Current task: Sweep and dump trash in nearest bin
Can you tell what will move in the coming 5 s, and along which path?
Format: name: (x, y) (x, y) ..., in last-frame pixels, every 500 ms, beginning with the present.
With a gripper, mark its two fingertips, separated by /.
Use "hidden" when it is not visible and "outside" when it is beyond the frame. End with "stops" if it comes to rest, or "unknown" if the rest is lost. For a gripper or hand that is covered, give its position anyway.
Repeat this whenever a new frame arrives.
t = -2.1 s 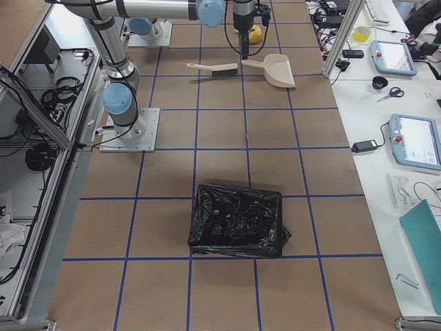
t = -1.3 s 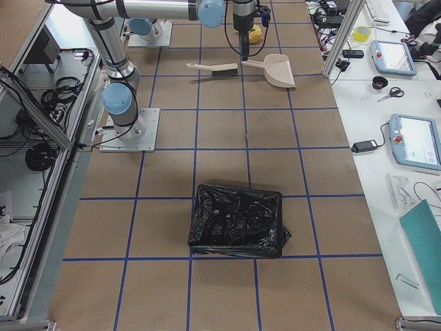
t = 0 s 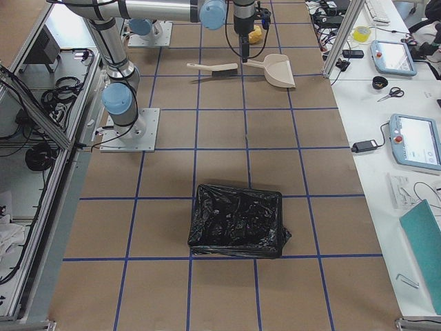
hand brush with black bristles: (216, 69) (216, 69) (216, 69) (216, 69) (216, 69) (216, 69) (216, 69) (216, 68) (215, 68) (220, 63) (227, 58)
beige dustpan: (276, 70) (276, 70) (276, 70) (276, 70) (276, 70) (276, 70) (276, 70) (276, 70) (277, 70) (286, 48) (289, 28)
robot's left gripper: outside outside outside/(240, 6) (256, 10)/(257, 17) (259, 34)/(260, 42) (257, 52)/(258, 61) (250, 59)/(250, 69) (246, 63)/(246, 69) (247, 62)/(247, 66) (260, 43)/(260, 46) (260, 10)/(259, 13)
robot's right gripper: (243, 48)/(245, 62) (237, 47)/(239, 60) (224, 45)/(226, 57) (212, 45)/(215, 57) (207, 51)/(210, 62) (206, 61)/(209, 72) (203, 62)/(206, 72) (202, 65)/(204, 71) (202, 68)/(203, 71) (205, 66)/(206, 68) (214, 57)/(215, 59)

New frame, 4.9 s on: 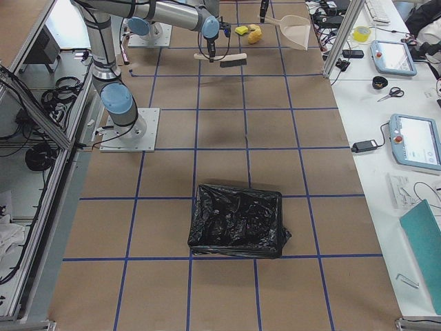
hand brush with black bristles: (224, 59) (234, 55) (243, 50) (251, 46) (251, 44) (251, 41) (250, 39) (248, 36) (248, 32) (249, 28) hidden
beige dustpan: (293, 30) (280, 22) (268, 13) (257, 7) (253, 11) (251, 14) stops
orange-yellow food lump: (254, 37) (254, 37) (254, 37) (254, 37) (255, 36) (255, 35) (255, 33) (255, 32) (257, 29) (259, 25) (259, 24)
robot's left gripper: (262, 20)/(261, 23) outside outside outside outside outside stops
robot's right gripper: (211, 59)/(212, 62) (222, 51)/(222, 54) (232, 48)/(232, 50) (237, 46)/(237, 49) (237, 42)/(237, 45) (239, 40)/(239, 43) (237, 37)/(237, 39) (234, 34)/(234, 37) (234, 29)/(234, 32) (232, 22)/(231, 26) (231, 11)/(230, 15)

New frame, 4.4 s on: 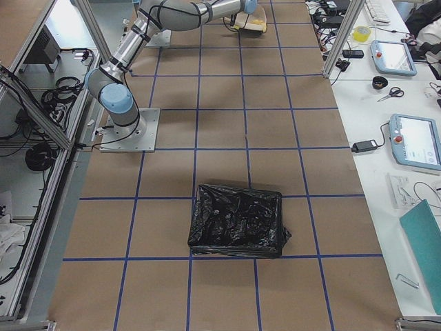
hand brush with black bristles: (249, 28) hidden hidden hidden hidden (260, 21) (255, 29) (247, 40) (239, 51) (231, 58) (224, 64)
robot's right gripper: (232, 24)/(232, 27) (231, 12)/(230, 16) (231, 6)/(230, 10) outside/(228, 0) outside/(235, 3) (245, 13)/(244, 16) (245, 29)/(245, 32) (238, 40)/(237, 42) (225, 49)/(224, 52) (212, 59)/(212, 62) (207, 66)/(207, 69)

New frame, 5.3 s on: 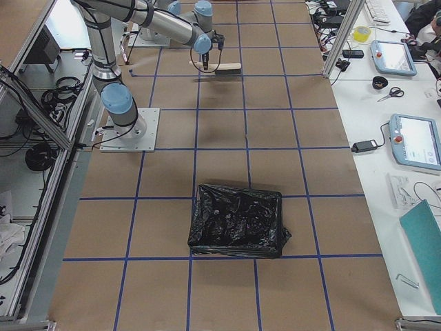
beige dustpan: hidden hidden hidden hidden hidden hidden hidden (296, 6) (293, 16) (287, 36) (281, 57)
robot's left gripper: outside outside outside outside outside outside outside outside (266, 8)/(266, 12) (258, 33)/(258, 37) (251, 47)/(251, 51)
robot's right gripper: (206, 67)/(206, 70) (204, 68)/(204, 72) (204, 69)/(204, 72) (205, 65)/(205, 73) (208, 59)/(208, 70) (211, 54)/(211, 65) (219, 42)/(220, 53) (230, 38)/(233, 49) (234, 42)/(238, 54) (230, 39)/(234, 52) (229, 37)/(233, 50)

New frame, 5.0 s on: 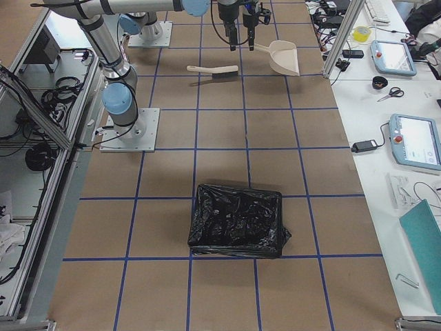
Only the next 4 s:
beige dustpan: (281, 57) (275, 67) (270, 73) (268, 74) stops
robot's left gripper: (251, 47)/(251, 51) (246, 58)/(246, 61) (241, 63)/(241, 66) (239, 63)/(239, 67) (239, 59)/(240, 65) (248, 35)/(250, 43) outside/(254, 5) outside outside

